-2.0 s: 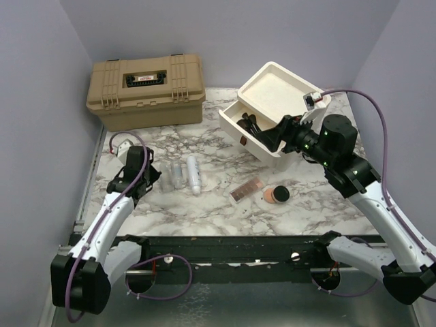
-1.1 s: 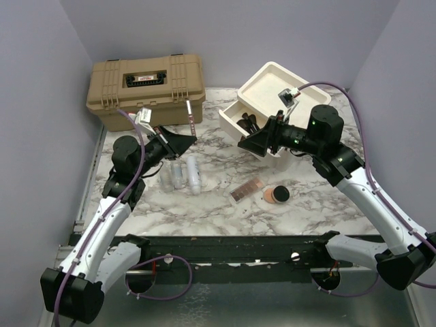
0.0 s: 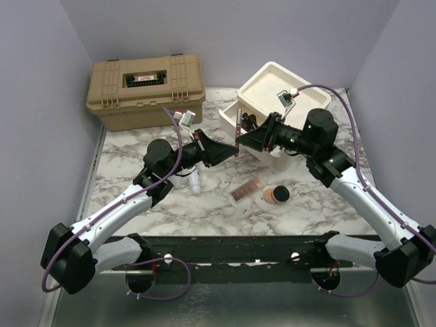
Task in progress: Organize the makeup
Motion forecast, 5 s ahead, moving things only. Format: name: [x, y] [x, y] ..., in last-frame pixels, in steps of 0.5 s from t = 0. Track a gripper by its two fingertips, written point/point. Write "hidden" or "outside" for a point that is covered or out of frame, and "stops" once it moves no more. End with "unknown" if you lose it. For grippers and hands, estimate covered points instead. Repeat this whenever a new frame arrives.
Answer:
red lip gloss tube: [238, 133] [238, 131] [239, 131] [243, 129] [247, 127] [259, 123] [266, 125] [265, 129] [261, 132] stops
robot's left gripper: [237, 148]/[238, 148] [239, 147]/[239, 147] [240, 147]/[240, 147] [240, 147]/[240, 148] [226, 148]/[239, 152] [219, 150]/[235, 153] [219, 152]/[235, 154] [220, 154]/[236, 156] [223, 153]/[239, 154] [231, 152]/[245, 152] [238, 147]/[248, 147]
robot's right gripper: [237, 138]/[240, 137] [238, 137]/[240, 136] [237, 137]/[239, 136] [237, 138]/[238, 137] [240, 138]/[241, 138] [262, 122]/[264, 122] [269, 130]/[271, 129] [264, 131]/[267, 130] [259, 131]/[265, 128] [264, 114]/[287, 106] [262, 103]/[282, 101]

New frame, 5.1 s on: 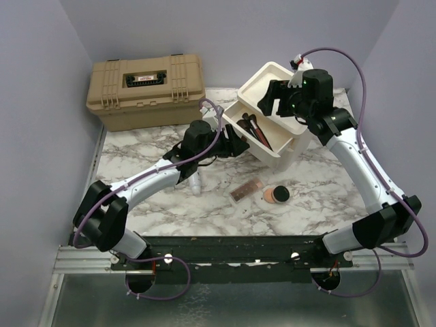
red lip gloss tube: [262, 135] [262, 135] [263, 134] [266, 131] [268, 128] [272, 127] [275, 127] hidden hidden hidden hidden
white drawer with brown tab: [260, 130] [260, 130] [262, 129] [266, 126] [269, 124] [271, 121] [274, 119] [277, 116] stops
robot's left gripper: [239, 145]/[249, 145] [243, 143]/[249, 144] [245, 144]/[249, 144] [247, 141]/[252, 141] [250, 137]/[253, 137] [252, 133]/[256, 133] [256, 133]/[259, 133] [262, 128]/[265, 127] [260, 131]/[266, 130] [251, 139]/[261, 139] [253, 143]/[263, 144]
robot's right gripper: [260, 103]/[280, 102] [258, 105]/[279, 104] [254, 111]/[274, 110] [250, 114]/[268, 112] [250, 114]/[267, 112] [251, 111]/[268, 112] [251, 109]/[268, 112] [252, 107]/[268, 113] stops

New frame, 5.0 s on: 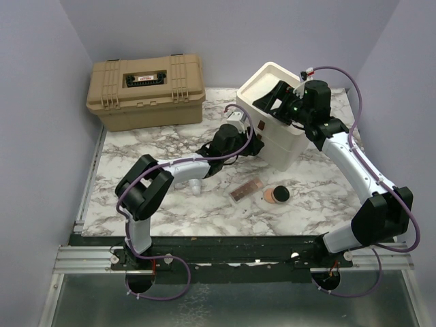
white drawer with brown tab: [275, 129] [275, 129] [275, 129] [275, 129] [275, 129] [274, 130] [273, 131] [270, 134] [267, 136] [264, 139] [261, 142]
robot's left gripper: [253, 142]/[263, 144] [254, 139]/[264, 141] [253, 139]/[262, 142] [254, 135]/[261, 137] [258, 138]/[263, 139] [257, 137]/[258, 137] [256, 138]/[256, 138] [251, 143]/[251, 143] [247, 149]/[247, 149] [242, 153]/[242, 153] [238, 158]/[238, 158]

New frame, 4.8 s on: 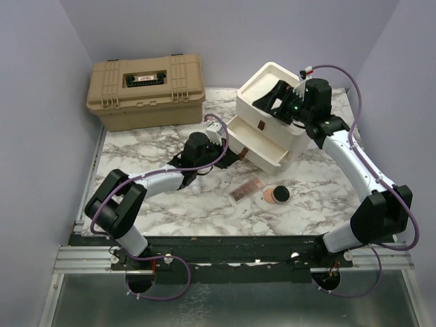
robot's left gripper: [239, 157]/[239, 157] [237, 158]/[237, 158] [234, 162]/[234, 162] [237, 161]/[244, 163] [244, 154]/[247, 155] [245, 152]/[245, 152] [239, 159]/[239, 159] [235, 157]/[243, 160] [227, 163]/[237, 167] [230, 188]/[241, 197] [231, 184]/[243, 197]
robot's right gripper: [253, 104]/[268, 112] [253, 104]/[268, 112] [253, 104]/[268, 112] [254, 104]/[268, 112] [254, 104]/[268, 112] [253, 104]/[268, 112] [253, 104]/[268, 112] [253, 107]/[268, 112] [267, 111]/[286, 110] [292, 142]/[311, 146] [292, 145]/[311, 151]

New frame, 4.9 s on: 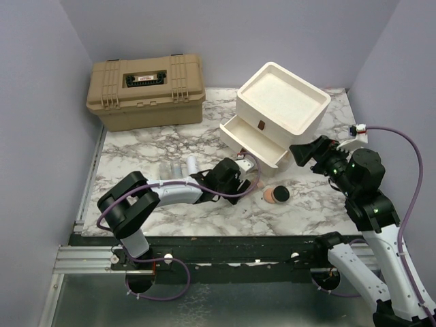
eyeshadow palette: [247, 189] [247, 189] [245, 191] [242, 192] [243, 191] [251, 189] [259, 190] [258, 189] [256, 190] [253, 189] [254, 185]
robot's left gripper: [230, 185]/[241, 196] [234, 188]/[246, 202] [234, 192]/[242, 201] [228, 198]/[236, 207] [230, 194]/[238, 202] [234, 194]/[242, 204] [241, 191]/[248, 203] [242, 190]/[249, 202] [240, 191]/[247, 203] [240, 189]/[247, 201] [237, 182]/[248, 198]
robot's right gripper: [292, 145]/[311, 150] [292, 146]/[310, 151] [290, 146]/[309, 152] [283, 147]/[300, 152] [272, 154]/[288, 157] [268, 162]/[284, 166] [264, 180]/[277, 183] [264, 178]/[271, 180] [262, 179]/[266, 180] [263, 179]/[264, 179] [263, 176]/[264, 176]

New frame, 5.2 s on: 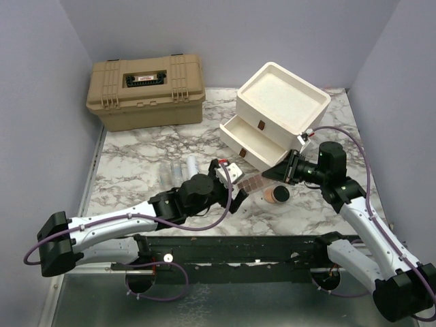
eyeshadow palette: [255, 183] [258, 162] [263, 143] [258, 141] [256, 140] [255, 139] [254, 139] [254, 141] [254, 140] [252, 140] [250, 140]
robot's left gripper: [231, 174]/[248, 193] [209, 160]/[231, 172] [200, 167]/[221, 168] [212, 166]/[231, 166] [213, 167]/[232, 165] [214, 167]/[232, 166] [212, 169]/[230, 168] [211, 169]/[229, 168] [212, 171]/[230, 170] stops
robot's right gripper: [264, 173]/[265, 173] [270, 152]/[271, 153] [284, 129]/[285, 131] [270, 137]/[271, 138] [267, 134]/[268, 136] [263, 130]/[264, 132] [259, 131]/[260, 134] [258, 131]/[260, 134] [257, 134]/[261, 138] [251, 136]/[257, 141] [251, 134]/[260, 142]

